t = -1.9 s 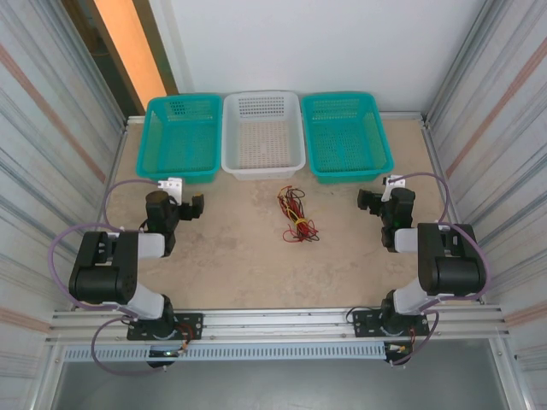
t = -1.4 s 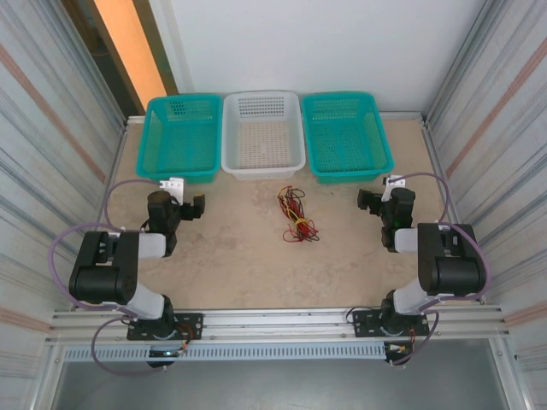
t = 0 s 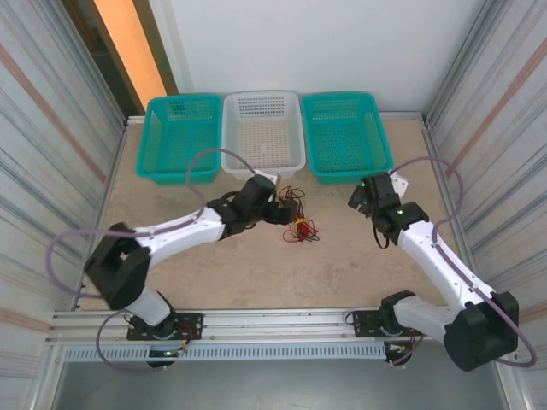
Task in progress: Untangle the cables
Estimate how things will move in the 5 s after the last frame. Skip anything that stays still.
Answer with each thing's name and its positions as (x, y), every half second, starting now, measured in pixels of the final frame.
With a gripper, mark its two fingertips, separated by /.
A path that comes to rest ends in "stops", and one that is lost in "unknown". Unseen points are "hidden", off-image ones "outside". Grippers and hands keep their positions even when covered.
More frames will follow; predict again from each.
red and black cable bundle: (297, 214) (297, 214) (298, 214) (297, 215) (294, 211) (291, 197) (292, 196) (295, 192) (300, 179) (297, 174) (294, 172)
yellow cable: (298, 220) (298, 220) (299, 221) (299, 222) (298, 218) (296, 203) (296, 202) (299, 198) (307, 185) (306, 181) (302, 180)
robot's left gripper: (263, 201)/(291, 207) (281, 212)/(303, 212) (285, 205)/(299, 203) (297, 206)/(302, 206) (294, 194)/(297, 193) (288, 183)/(290, 182) (287, 181)/(289, 180) (291, 180)/(293, 179) (295, 159)/(295, 159) (292, 151)/(292, 150) (284, 151)/(284, 151)
robot's right gripper: (362, 197)/(391, 211) (346, 204)/(371, 214) (339, 206)/(361, 214) (338, 207)/(359, 213) (324, 203)/(344, 207) (317, 192)/(326, 193) (315, 192)/(326, 194) (322, 190)/(323, 190) (326, 180)/(327, 180) (297, 187)/(297, 187) (333, 169)/(349, 177)

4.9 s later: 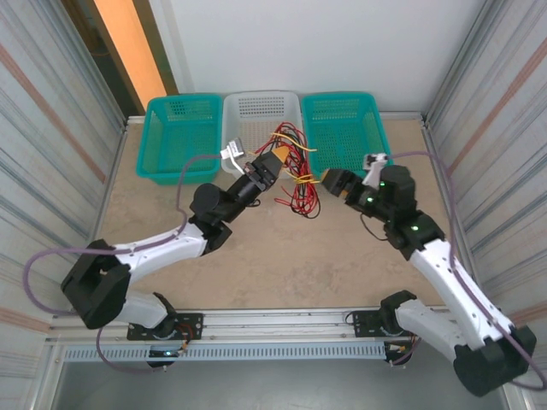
red and black cable bundle: (295, 170) (288, 180) (288, 180) (285, 187) (282, 193) (281, 198) (281, 197) (281, 197) (276, 192) (270, 185) (264, 179)
yellow cable: (304, 178) (291, 188) (291, 188) (286, 194) (282, 200) (281, 205) (281, 205) (280, 206) (278, 203) (275, 196) (271, 189)
robot's left gripper: (287, 151)/(287, 151) (282, 161)/(283, 160) (282, 161)/(283, 160) (269, 163)/(277, 162) (274, 178)/(277, 188) (278, 182)/(280, 188) (286, 190)/(287, 194) (288, 189)/(288, 193) (285, 186)/(286, 187) (270, 168)/(270, 168) (267, 168)/(267, 168)
robot's right gripper: (323, 175)/(337, 184) (299, 185)/(315, 181) (287, 185)/(294, 183) (295, 183)/(297, 182) (284, 197)/(286, 195) (279, 207)/(281, 206) (279, 208)/(281, 207) (277, 205)/(279, 204) (290, 189)/(302, 183) (309, 178)/(318, 182) (284, 188)/(289, 190)

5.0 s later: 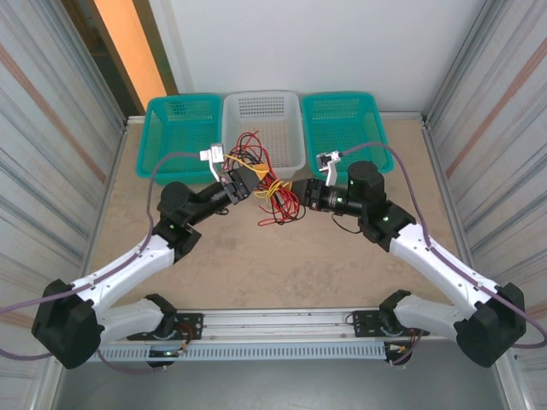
red and black cable bundle: (264, 179) (262, 177) (262, 177) (254, 168) (246, 162) (238, 167) (234, 176) (239, 188) (248, 180) (247, 155) (236, 140)
yellow cable: (271, 189) (269, 187) (268, 187) (262, 180) (255, 176) (246, 181) (244, 181) (257, 181) (266, 179) (256, 170) (240, 166)
robot's left gripper: (267, 168)/(267, 168) (265, 166)/(266, 166) (264, 166)/(264, 166) (254, 156)/(254, 156) (240, 150)/(240, 150) (232, 152)/(233, 151) (225, 166)/(226, 166) (232, 180)/(233, 180) (246, 167)/(246, 167) (239, 135)/(239, 136) (233, 126)/(234, 126)
robot's right gripper: (284, 188)/(289, 190) (279, 197)/(284, 199) (280, 200)/(280, 200) (280, 203)/(281, 203) (270, 214)/(271, 214) (241, 222)/(241, 222) (253, 189)/(253, 189) (302, 139)/(303, 139) (307, 151)/(307, 151) (274, 197)/(274, 197) (257, 224)/(258, 224)

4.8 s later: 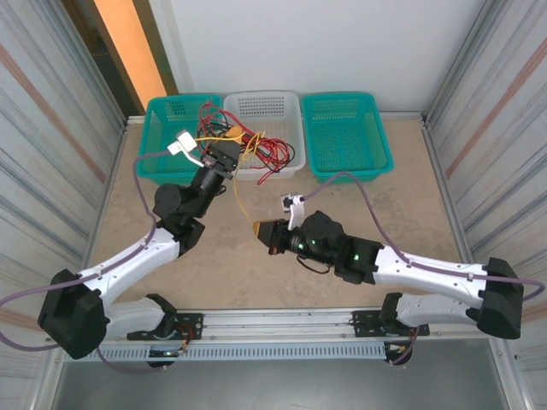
red and black cable bundle: (243, 141) (231, 144) (238, 171) (250, 173) (247, 149) (223, 148) (201, 153) (212, 173) (210, 187) (200, 192) (208, 202)
yellow cable: (244, 167) (240, 165) (257, 164) (269, 160) (262, 160) (245, 169) (241, 177) (261, 177) (281, 177) (280, 177) (293, 183)
robot's left gripper: (238, 128)/(238, 129) (219, 129)/(220, 129) (236, 163)/(237, 164) (249, 165)/(248, 166) (248, 138)/(247, 139) (220, 125)/(222, 127) (194, 144)/(196, 145) (206, 160)/(208, 160) (206, 174)/(207, 175) (184, 183)/(185, 182) (193, 190)/(193, 189)
robot's right gripper: (256, 225)/(256, 224) (275, 212)/(275, 212) (322, 152)/(322, 152) (341, 115)/(341, 115) (299, 180)/(300, 180) (245, 246)/(246, 246) (307, 194)/(308, 193) (346, 172)/(346, 171) (391, 152)/(392, 151) (372, 121)/(373, 121) (387, 147)/(388, 147)

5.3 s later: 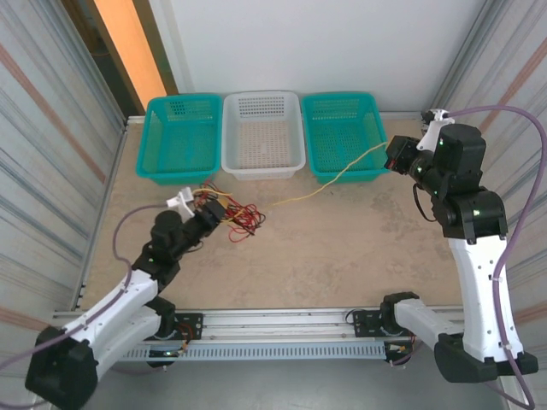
red and black cable bundle: (229, 212) (262, 212) (269, 212) stops
yellow cable: (313, 191) (344, 201) (332, 200) (310, 196) (306, 194) (301, 188) (307, 190) (307, 187) (304, 186) (285, 171) (217, 107)
robot's left gripper: (224, 204)/(225, 202) (236, 220)/(253, 204) (225, 213)/(240, 204) (274, 187)/(289, 197) (285, 198)/(298, 208) (294, 208)/(303, 216) (300, 212)/(300, 212) (296, 210)/(305, 216) (302, 215)/(302, 215) (291, 217)/(292, 218) (216, 147)/(217, 147)
robot's right gripper: (394, 140)/(395, 140) (392, 131)/(392, 131) (381, 118)/(382, 118) (357, 115)/(358, 115) (354, 110)/(355, 111) (353, 109)/(354, 109) (353, 111)/(353, 112) (355, 109)/(355, 109) (357, 109)/(358, 109) (388, 103)/(395, 113) (362, 124)/(371, 133)

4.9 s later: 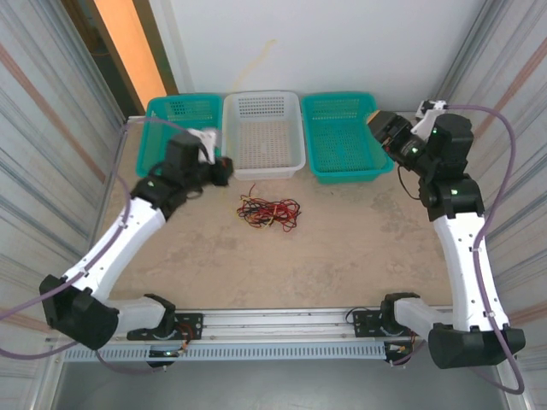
yellow cable: (230, 113) (184, 105) (178, 127) (185, 138) (185, 138) (175, 138) (176, 138) (179, 139) (187, 142) (177, 143) (172, 151)
robot's left gripper: (233, 165)/(233, 165) (185, 135)/(185, 134) (176, 142)/(185, 139) (168, 140)/(181, 135) (177, 167)/(187, 163) (174, 201)/(187, 193) (183, 200)/(192, 191) (187, 198)/(191, 193) (189, 194)/(190, 194) (175, 182)/(176, 181) (170, 189)/(170, 189)
robot's right gripper: (371, 117)/(379, 127) (343, 144)/(353, 150) (338, 153)/(347, 159) (329, 163)/(339, 168) (322, 169)/(332, 174) (322, 171)/(334, 175) stops

